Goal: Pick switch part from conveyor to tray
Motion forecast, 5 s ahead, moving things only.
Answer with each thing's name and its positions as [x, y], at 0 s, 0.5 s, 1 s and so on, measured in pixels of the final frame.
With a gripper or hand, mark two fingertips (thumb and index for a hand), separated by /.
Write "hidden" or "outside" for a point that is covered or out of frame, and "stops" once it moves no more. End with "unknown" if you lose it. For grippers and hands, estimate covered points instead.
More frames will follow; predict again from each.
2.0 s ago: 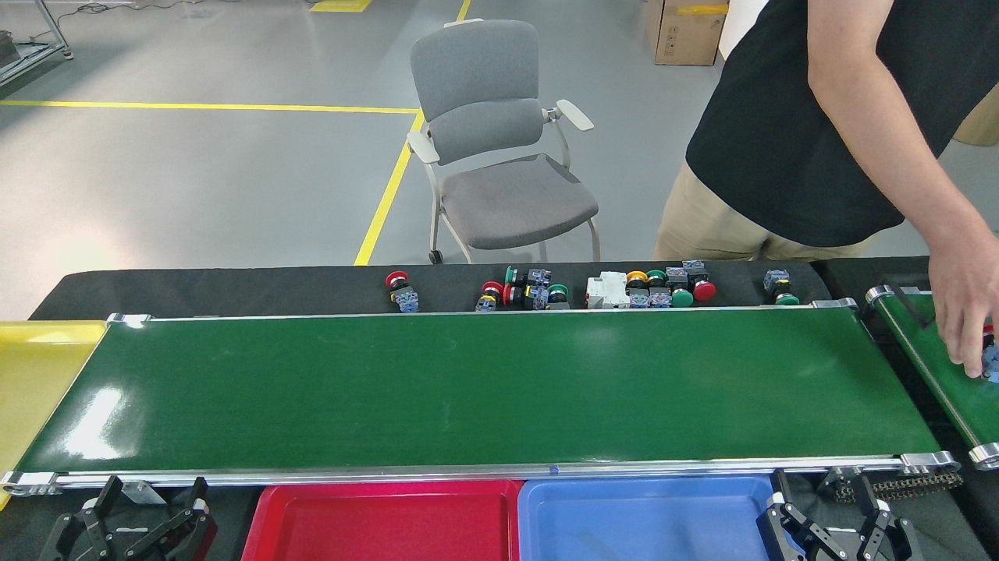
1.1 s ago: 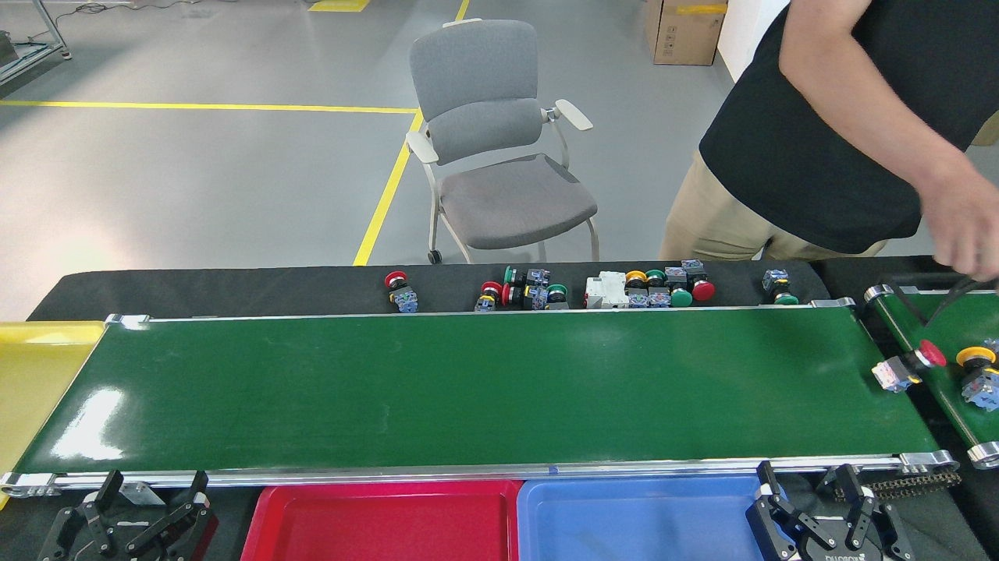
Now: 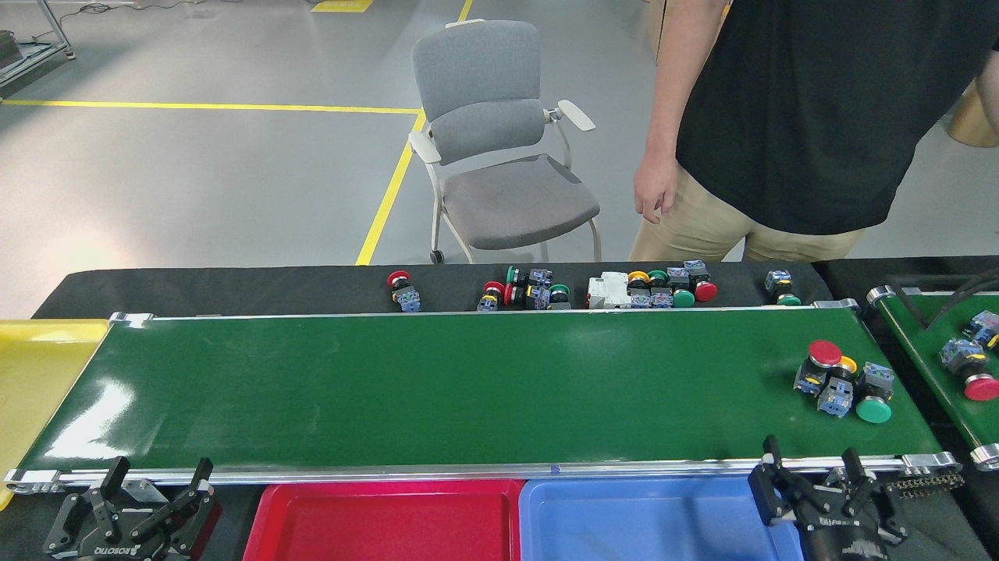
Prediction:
red push-button switch: [816, 368] [791, 371] [769, 374] [731, 359] [633, 385] [480, 510] [412, 559] [400, 559] [398, 559] [414, 558] [417, 558]
yellow push-button switch: [838, 388] [809, 390] [789, 390] [749, 374] [658, 394] [524, 497] [467, 535] [457, 535] [454, 536] [470, 533] [473, 533]
green push-button switch: [874, 393] [845, 397] [825, 380] [800, 370] [772, 369] [750, 373] [709, 370] [659, 364] [624, 364] [613, 368] [586, 368]
red push-button switch: [969, 371] [883, 388] [874, 399] [846, 400] [815, 401] [792, 406] [749, 403] [699, 395] [662, 394] [649, 399] [649, 393]
red push-button switch: [990, 332] [971, 345] [967, 367] [902, 403] [865, 408] [842, 414] [798, 409] [747, 400] [711, 396] [705, 397] [677, 376]
white circuit breaker: hidden hidden hidden hidden [977, 360] [969, 374] [923, 381] [863, 378] [826, 375] [821, 388] [792, 388]
green push-button switch: [782, 288] [771, 291] [776, 293] [779, 293] [771, 293] hidden hidden hidden [948, 370] [889, 405] [861, 407]
red push-button switch: [701, 280] [707, 282] [745, 289] [752, 290] [745, 291] hidden hidden hidden [987, 338] [983, 357] [958, 384]
green push-button switch: [681, 287] [686, 288] [717, 294] [724, 293] [723, 291] hidden hidden hidden hidden hidden hidden
white circuit breaker: [609, 291] [615, 291] [623, 293] [624, 293] [628, 294] [637, 295] [629, 294] [610, 291] [604, 291] [626, 294] [643, 283]
yellow push-button switch: [638, 290] [643, 291] [651, 291] [652, 291] [656, 292] [666, 294] [658, 293] [638, 289] [632, 288] [656, 293] [668, 291]
green push-button switch: [660, 288] [665, 290] [676, 293] [678, 293] [680, 294] [691, 297] [683, 295] [662, 290] [656, 288] [679, 295] [688, 296]
green push-button switch: [529, 277] [534, 277] [545, 279] [546, 279] [550, 279] [559, 280] [550, 280] [531, 277] [525, 278] [549, 279] [554, 280]
red push-button switch: [528, 296] [533, 296] [542, 296] [543, 296] [547, 296] [555, 297] [548, 297] [528, 296] [523, 296] [546, 298] [552, 298]
green push-button switch: [559, 298] [564, 299] [574, 299] [576, 299] [579, 300] [588, 300] [580, 300] [561, 299] [556, 298] [579, 301] [584, 301]
red push-button switch: [490, 298] [495, 298] [506, 296] [507, 296] [511, 296] [520, 296] [511, 296] [493, 297] [487, 298] [510, 298] [515, 298]
red push-button switch: [404, 291] [409, 290] [420, 289] [421, 288] [425, 288] [434, 286] [425, 287] [406, 291] [400, 292] [425, 288] [429, 287]
hand on the left: [668, 207]/[656, 221] [672, 248]/[651, 270] [655, 244]/[640, 267] [611, 229]/[602, 246] [595, 228]/[587, 239] [637, 238]/[629, 248] [640, 230]/[634, 241] [623, 224]/[617, 235] [617, 222]/[611, 233] [605, 196]/[601, 207] [594, 204]/[590, 215]
hand on the right: outside [723, 258]/[769, 306] [725, 276]/[765, 309] [728, 283]/[767, 309] [706, 290]/[760, 309] outside outside outside [914, 237]/[937, 255] [606, 268]/[653, 310] [637, 257]/[665, 304]
robot's left gripper: [130, 464]/[207, 465] [131, 457]/[208, 459] [140, 448]/[216, 452] [140, 444]/[216, 447] [139, 446]/[215, 450] [158, 431]/[231, 439] [163, 430]/[235, 441] [110, 464]/[188, 468] [110, 461]/[188, 465] [146, 443]/[220, 451] [155, 439]/[228, 448]
robot's right gripper: [848, 452]/[775, 441] [850, 406]/[781, 388] [805, 391]/[742, 375] [775, 367]/[752, 361] [567, 379]/[540, 390] [495, 478]/[438, 524] [658, 364]/[588, 368] [781, 443]/[707, 442] [747, 438]/[678, 435] [697, 402]/[632, 396] [654, 383]/[649, 383]

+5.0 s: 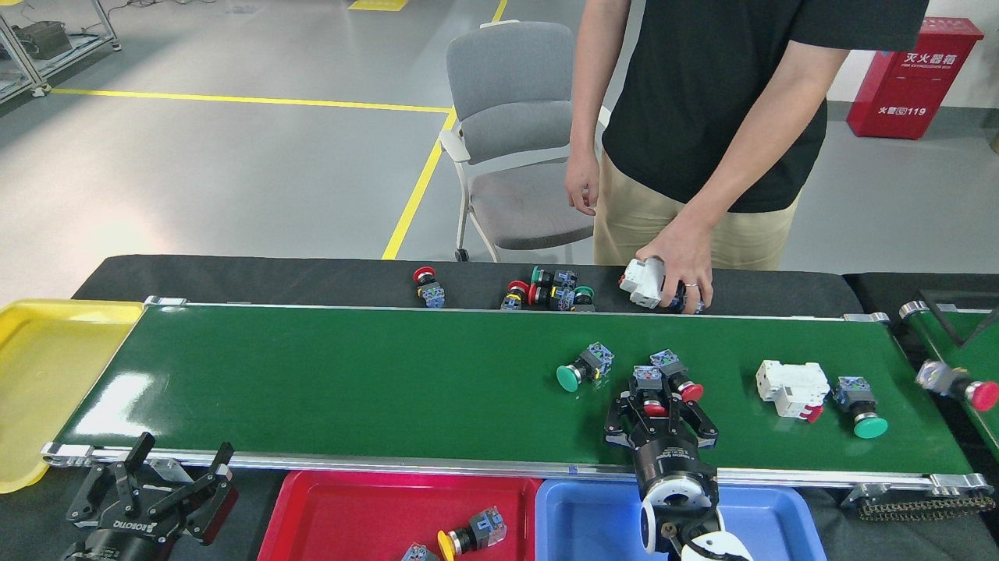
red push-button switch: [417, 558] [412, 558] [418, 552] [406, 558] hidden [386, 559] [410, 556] [432, 558] [426, 555] [421, 554] [409, 555]
yellow push-button switch: [473, 533] [468, 533] [471, 531] [471, 522] [442, 528] [447, 527] [477, 521] [490, 519] [486, 520] [485, 520] [473, 521]
green push-button switch: [585, 368] [547, 366] [522, 365] [485, 365] [415, 369] [391, 370] [428, 382] [399, 528] [373, 526] [371, 528] [360, 532]
red push-button switch: [649, 393] [519, 460] [432, 549] [427, 550] [398, 556] [403, 555] [432, 549] hidden hidden hidden hidden
red push-button switch: [676, 376] [638, 376] [611, 377] [572, 374] [504, 372] [478, 374] [482, 371] [471, 369] [436, 369] [401, 368] [355, 371]
white circuit breaker: [791, 388] [753, 385] [726, 386] [686, 383] [616, 374] [590, 376] [595, 380] [582, 382] [548, 381] [512, 379] [466, 380]
green push-button switch: [860, 407] [819, 404] [792, 405] [752, 400] [677, 387] [651, 388] [657, 399] [670, 386] hidden hidden hidden
red push-button switch: [957, 385] [883, 408] [856, 411] [816, 406] [738, 387] [712, 390] [719, 403] [710, 411] [674, 408] [635, 405] [589, 402]
green push-button switch: hidden [988, 356] [969, 373] [886, 398] [804, 374] [779, 377] [793, 397] [782, 408] [745, 403] [707, 400] [659, 394]
white circuit breaker: [643, 282] [965, 207] hidden hidden [962, 330] [934, 336] [959, 370] [952, 397] [914, 397] [875, 394] [825, 384]
yellow push-button switch: [668, 291] [921, 206] hidden hidden [997, 327] [985, 341] hidden [997, 387] [970, 405] [930, 415] [877, 409]
green push-button switch: [688, 296] [915, 220] hidden hidden hidden hidden hidden hidden hidden [938, 386] [898, 377]
green push-button switch: [554, 280] [550, 279] [554, 279] [548, 279] [506, 277] [511, 279] [556, 280] [791, 235] hidden hidden [976, 315]
red push-button switch: [553, 298] [547, 298] [552, 298] [547, 298] [505, 296] [510, 296] [555, 298] [798, 254] hidden hidden [991, 346]
green push-button switch: [584, 301] [578, 301] [583, 301] [578, 301] [536, 298] [541, 298] [580, 301] [813, 257] hidden hidden hidden
red push-button switch: [515, 298] [509, 298] [514, 298] [509, 298] [467, 299] [473, 298] [532, 296] [588, 284] [589, 277] [592, 269] [581, 264]
red push-button switch: [429, 287] [425, 288] [429, 287] [423, 289] [381, 296] [386, 294] [428, 287] [449, 284] [443, 285] [440, 285] [425, 287]
hand on the left: [593, 204]/[590, 215] [636, 237]/[631, 248] [677, 238]/[671, 250] [673, 232]/[665, 244] [624, 228]/[616, 239] [527, 248]/[483, 261] [561, 271]/[542, 301] [617, 274]/[602, 294] [617, 271]/[602, 288] [620, 262]/[602, 281] [608, 256]/[589, 276]
hand on the right: [638, 257]/[665, 304] [924, 184]/[941, 234] outside outside outside [776, 221]/[790, 246] [573, 270]/[570, 304] [779, 223]/[802, 266] outside outside outside
robot's left gripper: [155, 439]/[228, 448] [155, 440]/[228, 449] [223, 405]/[288, 424] [383, 366]/[434, 399] [376, 379]/[426, 405] [384, 365]/[416, 375] [434, 377]/[437, 378] [395, 470]/[438, 528] [215, 440]/[281, 453] [302, 398]/[364, 420] [330, 379]/[387, 392]
robot's right gripper: [653, 383]/[648, 383] [523, 448]/[497, 463] [476, 494]/[419, 550] [726, 357]/[657, 353] [768, 469]/[696, 473] [690, 420]/[623, 425] [675, 404]/[657, 403] [676, 387]/[667, 387] [548, 490]/[522, 513] [535, 487]/[482, 540] [761, 385]/[690, 379]

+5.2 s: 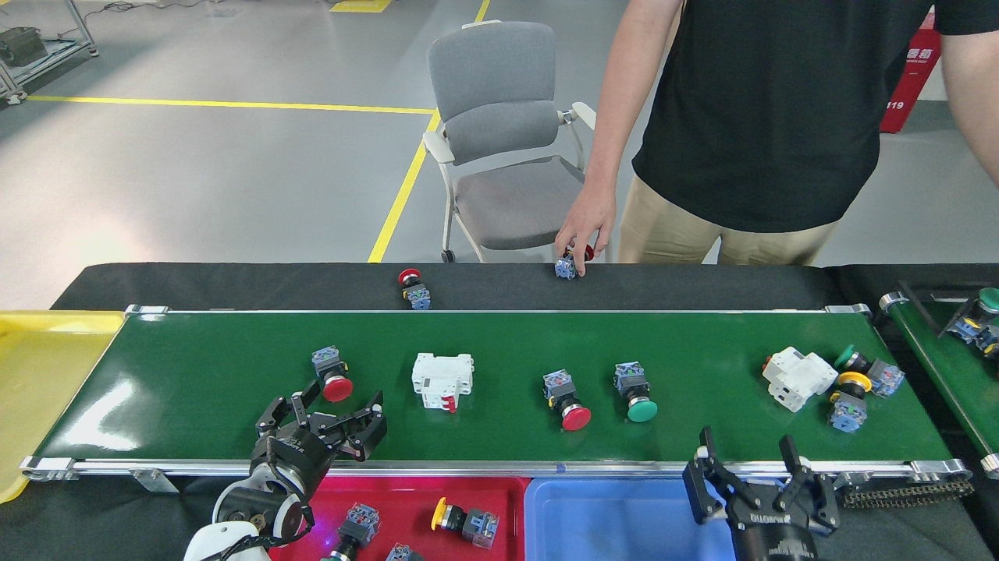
red push-button switch: [403, 556] [398, 556] [424, 553] [435, 555] [430, 557] [420, 559] hidden hidden hidden [425, 559] hidden
yellow push-button switch: [465, 522] [460, 522] [484, 519] [491, 518] [483, 517] [480, 516] [464, 518] [463, 518] [475, 515] [485, 513] [489, 511]
green push-button switch: [353, 535] [350, 536] [371, 528] [375, 527] [367, 531] [360, 533] [341, 539] [341, 539] [353, 534] [363, 530] [365, 529]
red push-button switch: [332, 374] [294, 368] [343, 385] [387, 495] [393, 554] [383, 555] [364, 558] [363, 558] [375, 556] [385, 553] [387, 553]
white circuit breaker: [443, 380] [404, 380] [402, 372] [380, 369] [339, 371] [300, 372] [243, 383] [224, 379] [273, 364] [336, 350] [341, 351]
red push-button switch: [567, 400] [525, 399] [520, 398] [496, 397] [454, 397] [414, 396] [357, 403] [323, 404] [308, 397] [292, 390] [265, 388]
green push-button switch: [635, 391] [594, 390] [591, 392] [603, 381] [531, 461] [457, 525] [422, 539] [421, 539] [433, 536] [443, 533] [442, 537]
white circuit breaker: [799, 377] [756, 372] [758, 386] [737, 390] [694, 386] [653, 382] [597, 377] [564, 376] [547, 377] [529, 377] [502, 376]
yellow push-button switch: [849, 402] [805, 396] [806, 413] [785, 418] [740, 413] [698, 407] [641, 400] [605, 399] [594, 394] [589, 391] [511, 482]
green push-button switch: [869, 371] [827, 366] [832, 384] [812, 389] [769, 383] [727, 378] [669, 370] [635, 368] [620, 371] [604, 372] [576, 372]
green push-button switch: [976, 315] [952, 318] [952, 361] [911, 382] [856, 379] [812, 373] [752, 361] [719, 360] [705, 365] [688, 369] [662, 369]
red push-button switch: [991, 346] [965, 354] [967, 396] [949, 415] [904, 409] [858, 403] [796, 389] [760, 387] [745, 394] [729, 399] [702, 400]
green push-button switch: hidden hidden hidden hidden [990, 379] [941, 399] [863, 394] [827, 392] [813, 401] [798, 408] [769, 409]
red push-button switch: [571, 262] [786, 200] hidden hidden hidden [983, 358] [943, 349] [902, 378] [885, 400] [871, 408] [844, 409]
red push-button switch: [415, 288] [406, 290] [441, 285] [460, 287] [720, 233] hidden [988, 335] [980, 348] [961, 365] [941, 384] [918, 399]
hand on the left: [598, 254]/[579, 274] [776, 183]/[782, 218] [685, 225]/[678, 245] [544, 270]/[521, 275] [727, 228]/[716, 248] [786, 218]/[783, 245] [640, 216]/[634, 232] [630, 235]/[623, 248] outside outside outside
hand on the right: outside [784, 191]/[783, 218] outside [832, 209]/[835, 218] [844, 198]/[849, 223] outside outside [829, 206]/[830, 218] outside outside outside
robot's left gripper: [321, 388]/[378, 397] [303, 367]/[318, 366] [334, 361]/[342, 362] [342, 492]/[391, 540] [250, 447]/[311, 465] [239, 390]/[298, 400] [222, 396]/[278, 399] [216, 398]/[223, 398] [256, 365]/[260, 366] [329, 375]/[334, 376] [331, 373]/[336, 375]
robot's right gripper: [785, 449]/[711, 442] [688, 416]/[621, 421] [604, 398]/[582, 400] [609, 374]/[604, 375] [562, 462]/[539, 475] [541, 461]/[485, 507] [734, 396]/[664, 391] [709, 437]/[639, 436] [595, 398]/[557, 401] [594, 385]/[592, 385] [533, 467]/[474, 510]

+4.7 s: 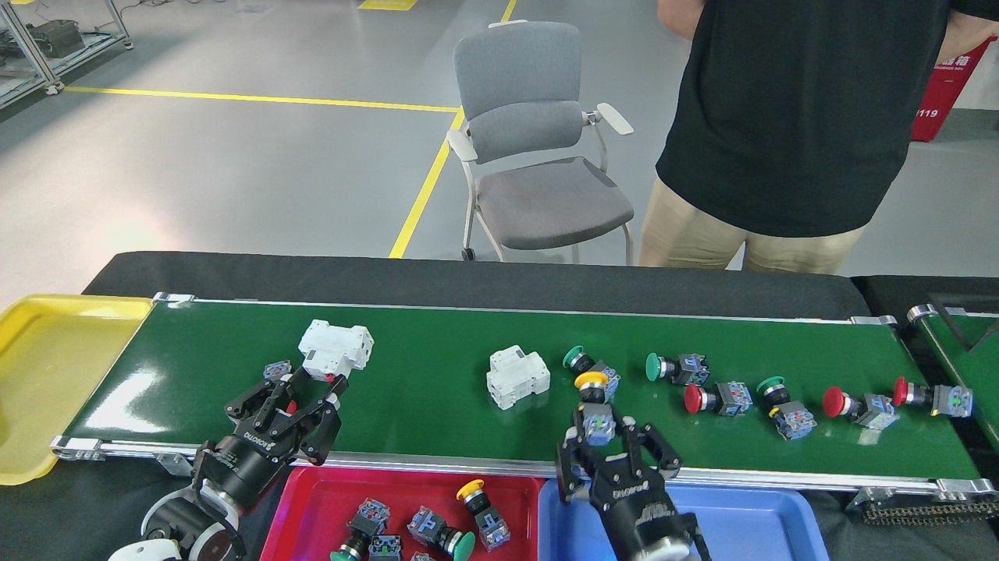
yellow push-button switch: [484, 514] [491, 510] [498, 513] [493, 513] [500, 513] [505, 512] [502, 510] [490, 513] stops
white circuit breaker: [336, 349] [343, 352] [463, 419] [577, 494] [648, 538] [652, 540] [648, 540] [638, 536] stops
red push-button switch: [279, 390] [258, 387] [219, 388] [179, 393] [160, 388] [140, 380] [100, 383] [37, 413] stops
green push-button switch: [442, 533] [442, 539] [436, 538] [428, 541] [434, 538] [437, 538] [435, 536] [423, 538] stops
white circuit breaker: [518, 377] [494, 376] [456, 372] [418, 375] [394, 374] [370, 370] [335, 367] [291, 370] [280, 364] [315, 368] [430, 432]
yellow push-button switch: [595, 408] [472, 516] [462, 511] [456, 511] [461, 511] [466, 509] [463, 507] [451, 510] stops
green push-button switch: [592, 372] [569, 372] [531, 371] [493, 371] [468, 369] [445, 367] [410, 365] [364, 368] [338, 369] [323, 378] [304, 386]
green push-button switch: [677, 369] [655, 369] [617, 366] [577, 365] [554, 365] [529, 364] [494, 362] [446, 362] [416, 361] [388, 360] [358, 360]
red push-button switch: [718, 399] [694, 400] [654, 396] [613, 393] [589, 394] [563, 393] [526, 391] [478, 389] [445, 388] [417, 388] [385, 388]
green push-button switch: [787, 408] [761, 410] [720, 405] [680, 402] [654, 402] [628, 402] [590, 399] [514, 435] [443, 548] [466, 558] [468, 558]
red push-button switch: [860, 407] [836, 410] [795, 405] [753, 401] [729, 404] [702, 402] [664, 398] [613, 394] [581, 392] [551, 391] [519, 391]
red push-button switch: [933, 397] [911, 400] [868, 394] [825, 388] [803, 391] [778, 394] [739, 391] [689, 385] [657, 383] [628, 383] [597, 383]
robot's left gripper: [329, 374]/[333, 376] [335, 376]/[339, 378] [452, 445]/[456, 449] [522, 483]/[575, 545] [408, 441]/[466, 478] [224, 421]/[277, 444] [257, 386]/[305, 406] [247, 378]/[298, 390] [267, 363]/[289, 366] [291, 357]/[297, 359] [401, 430]/[407, 436]
robot's right gripper: [598, 403]/[596, 404] [530, 466]/[472, 510] [831, 403]/[759, 395] [962, 430]/[885, 410] [912, 419]/[839, 407] [684, 413]/[623, 424] [611, 386]/[608, 386] [505, 425]/[488, 437] [512, 426]/[458, 469] [790, 407]/[722, 402] [797, 449]/[727, 448]

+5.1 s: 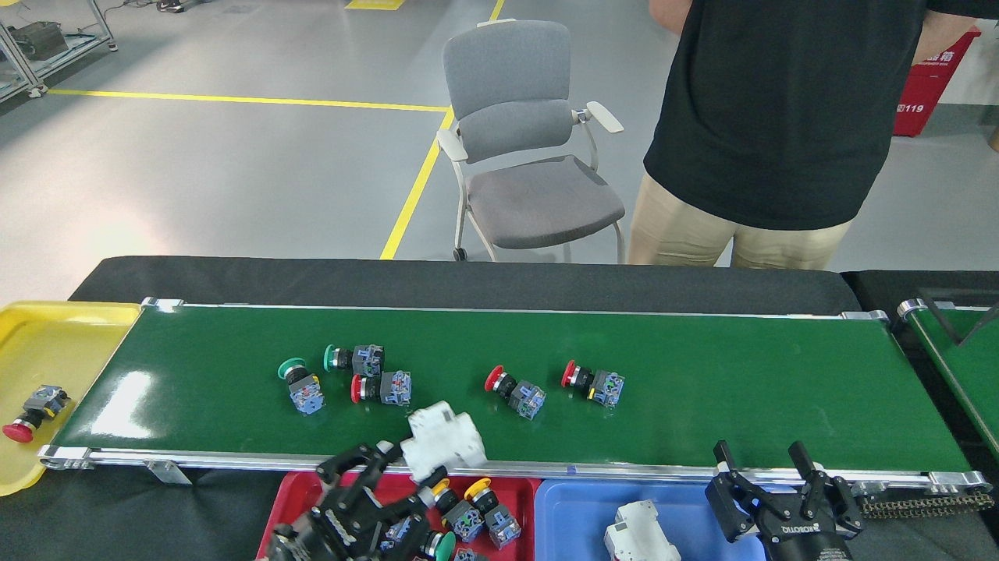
red push-button switch: [36, 413] [54, 403] [59, 399] [62, 398] [41, 411] [28, 420] [19, 427] [20, 426] [13, 428] [7, 427] [3, 429]
white circuit breaker: [443, 439] [602, 550] hidden hidden hidden hidden hidden hidden hidden hidden hidden
green push-button switch: [301, 386] [285, 381] [259, 377] [230, 375] [183, 381] [144, 387] [104, 393] [74, 392] [40, 410] [35, 421] [28, 426]
green push-button switch: [354, 360] [338, 355] [312, 354] [285, 350] [239, 356] [199, 361] [161, 365] [133, 365] [102, 366] [64, 369] [24, 379]
red push-button switch: [381, 388] [363, 385] [337, 382] [307, 380] [261, 384] [222, 386] [200, 384] [277, 489] [345, 541] stops
red push-button switch: [515, 391] [497, 391] [469, 390] [436, 388] [390, 389] [350, 391] [313, 394] [281, 394] [248, 395] [212, 397] [186, 397]
red push-button switch: [593, 383] [575, 383] [547, 383] [516, 382] [470, 380] [430, 380] [392, 383] [363, 382] [330, 384] [296, 385] [264, 386]
robot's left gripper: [425, 446]/[430, 452] outside [515, 525]/outside [211, 437]/[278, 455] [211, 411]/[274, 424] [186, 386]/[247, 390] [197, 388]/[212, 387] [250, 484]/[301, 514] [241, 488]/[302, 517] [147, 451]/[214, 456] [160, 412]/[224, 415]
robot's right gripper: [797, 447]/[727, 446] [871, 441]/[795, 435] [918, 442]/[841, 431] [768, 382]/[703, 388] [832, 389]/[762, 386] [882, 424]/[809, 413] [881, 452]/[807, 440] [870, 466]/[797, 456] stops

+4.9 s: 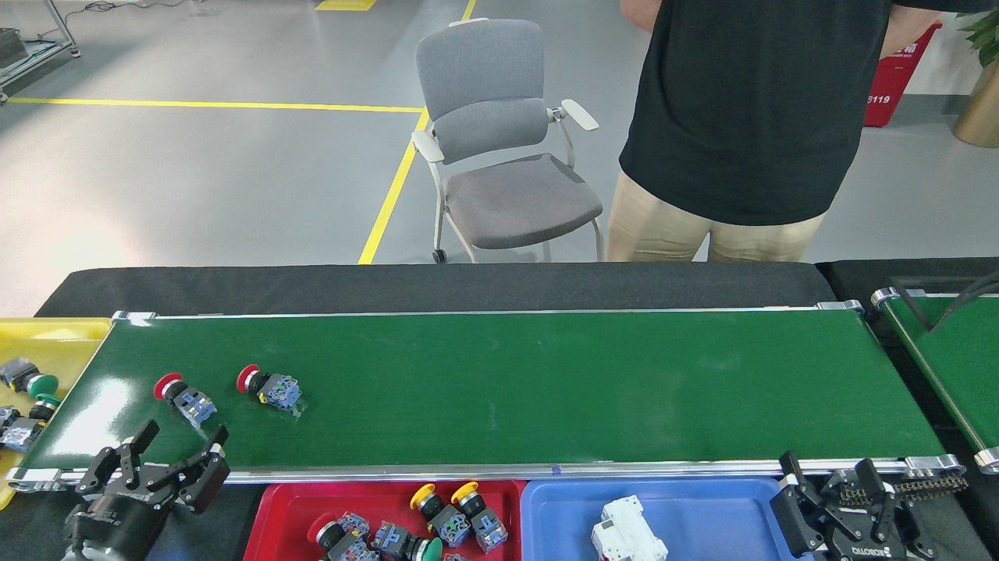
red push-button switch: [3, 429] [2, 430] [3, 430] [5, 429] [4, 429] [2, 431] [2, 432] hidden hidden [6, 428] [20, 418]
green push-button switch: [28, 425] [26, 426] [29, 425] [36, 421] [34, 422] [29, 425] [18, 430] [4, 437] [8, 436] [32, 423] [45, 414]
green push-button switch: [28, 379] [15, 382] [10, 380] [16, 376] [13, 377] [8, 381] [6, 383] hidden hidden [12, 380] [26, 372]
red push-button switch: [186, 399] [187, 391] [212, 441] [269, 541] [296, 559] [294, 559] [294, 559] hidden hidden hidden [306, 558]
red push-button switch: [270, 386] [249, 384] [234, 385] [222, 392] [189, 394] [155, 396] [120, 396] [102, 392] [139, 414] [270, 517] [332, 559]
robot's left gripper: [160, 426]/[224, 432] [184, 393]/[198, 392] [214, 411]/[219, 411] [231, 528]/outside [188, 495]/[249, 523] [125, 446]/[192, 451] [100, 415]/[166, 408] [100, 404]/[120, 400] [143, 419]/[155, 419] [240, 526]/outside [216, 512]/[269, 553]
robot's right gripper: [865, 465]/[793, 457] [865, 465]/[793, 457] [865, 467]/[793, 459] [869, 469]/[797, 462] [869, 471]/[796, 463] [869, 471]/[796, 464] [867, 471]/[795, 464] [849, 465]/[779, 465] [858, 466]/[788, 465] [876, 468]/[804, 465] [889, 469]/[816, 465]

